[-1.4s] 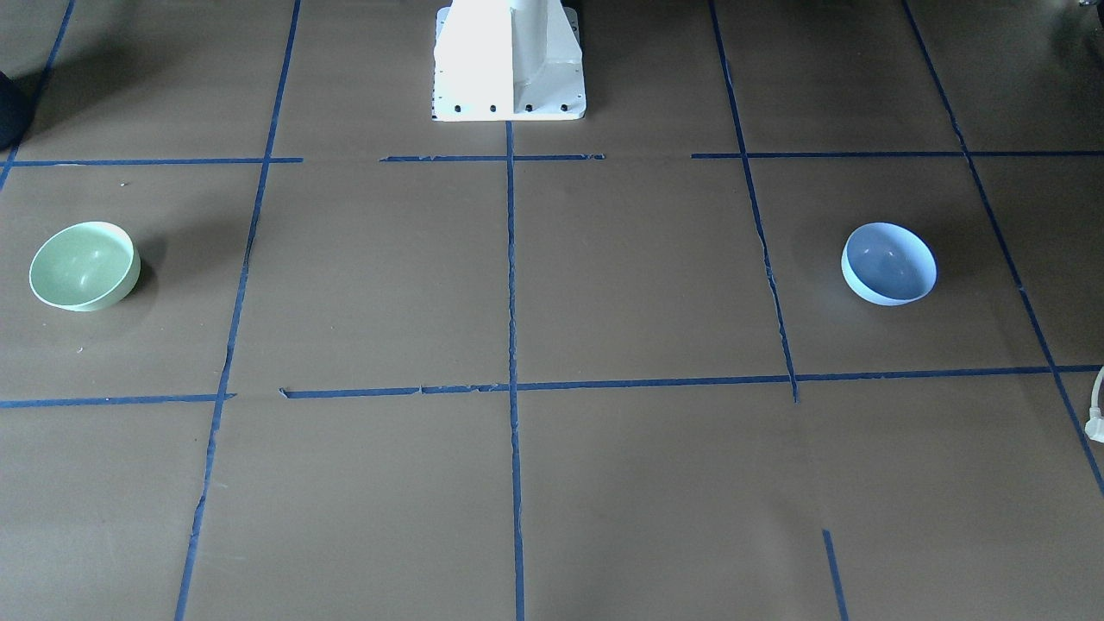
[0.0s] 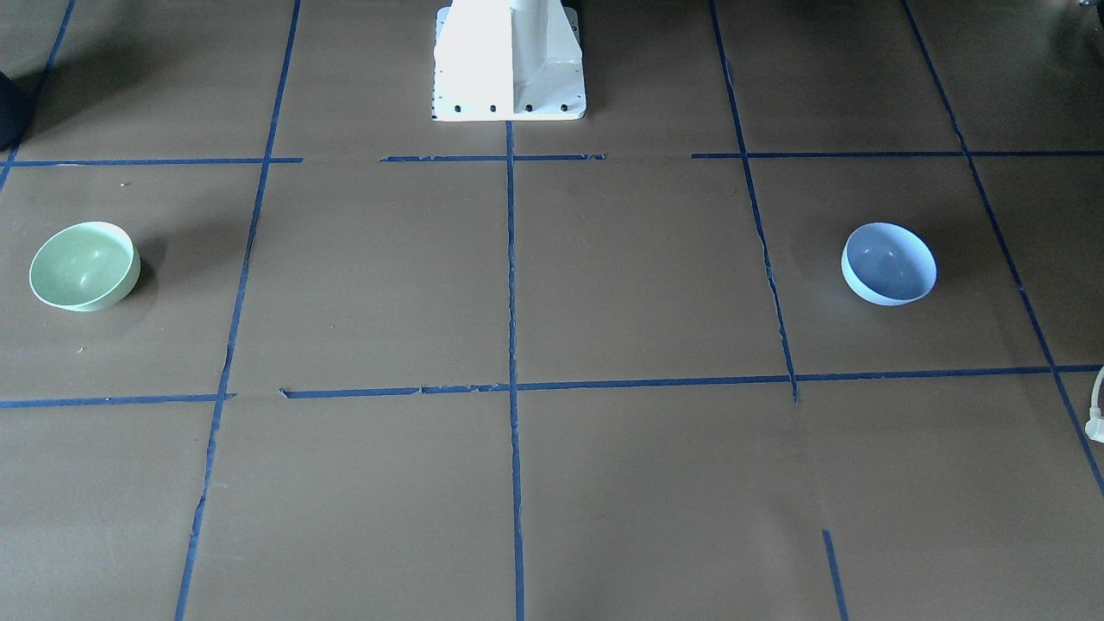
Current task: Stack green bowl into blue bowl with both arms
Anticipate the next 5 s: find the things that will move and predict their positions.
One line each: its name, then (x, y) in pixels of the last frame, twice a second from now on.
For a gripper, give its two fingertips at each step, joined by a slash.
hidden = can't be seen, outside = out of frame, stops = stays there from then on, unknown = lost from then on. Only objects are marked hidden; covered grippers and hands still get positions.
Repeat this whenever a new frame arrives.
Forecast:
blue bowl: (888, 264) (888, 264) (888, 264) (887, 263) (879, 258) (846, 252) (756, 247) (593, 245) (503, 247) (507, 254) (512, 260)
robot's left gripper: outside (1074, 231)/(1021, 231) (982, 252)/(933, 253) (943, 265)/(898, 266) (912, 265)/(896, 266) (890, 249)/(888, 249) (792, 257)/(790, 257) (588, 239)/(585, 240) (536, 243)/(534, 244) (547, 250)/(541, 252) (597, 248)/(547, 262)

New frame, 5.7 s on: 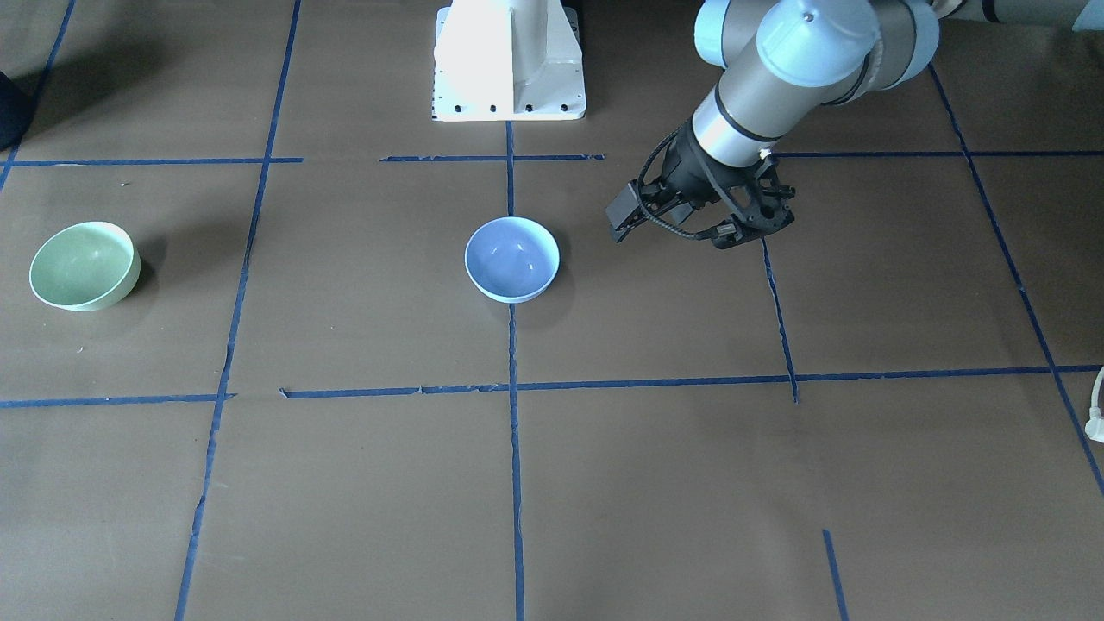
green bowl: (85, 266) (85, 266) (86, 268) (112, 269) (224, 253) (335, 237) (428, 234) (492, 249) (511, 254) stops
robot's left gripper: (694, 205)/(636, 219) (714, 200)/(655, 214) (720, 201)/(661, 216) (724, 201)/(666, 216) (823, 222)/(760, 226) (883, 233)/(818, 236) (906, 237)/(843, 244) (923, 239)/(860, 248) (928, 236)/(866, 247) (982, 234)/(916, 241) (1099, 222)/(1033, 223)
robot's right gripper: (27, 265)/outside (71, 271)/(18, 274) (68, 274)/(37, 275) (70, 272)/(67, 272) (149, 263)/(147, 264) (328, 247)/(326, 248) (436, 242)/(433, 243) (464, 243)/(458, 244) (483, 243)/(437, 250) (407, 260)/(345, 265) (220, 281)/(144, 292)

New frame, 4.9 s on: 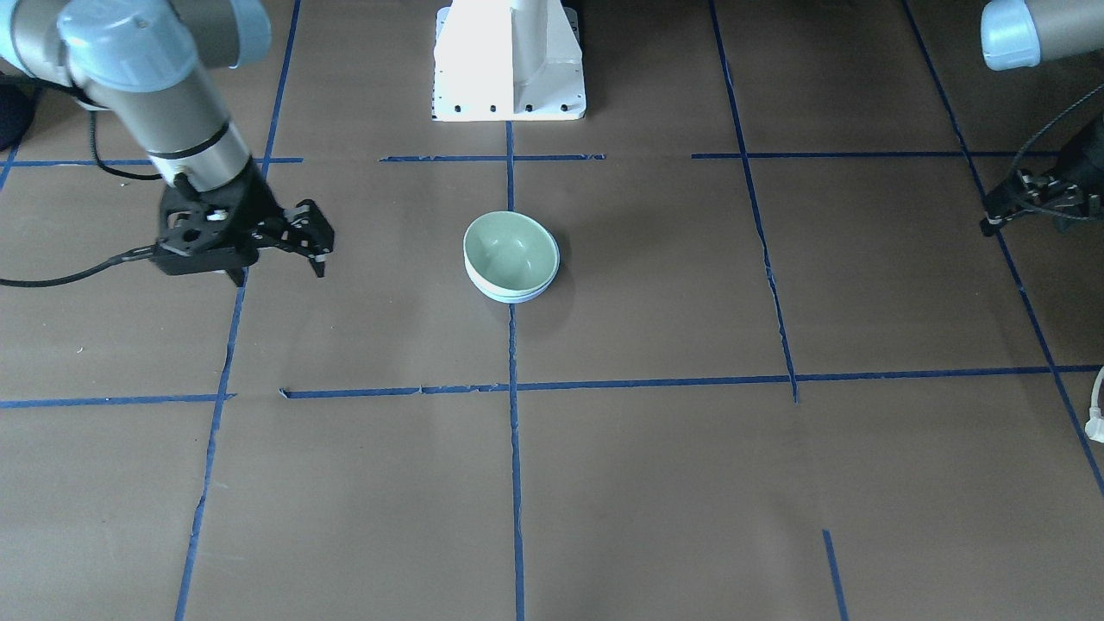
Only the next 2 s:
robot's left gripper: (1078, 225)/(1010, 228) outside/(1096, 198) outside outside outside
robot's right gripper: (266, 277)/(192, 286) (24, 284)/outside outside outside outside

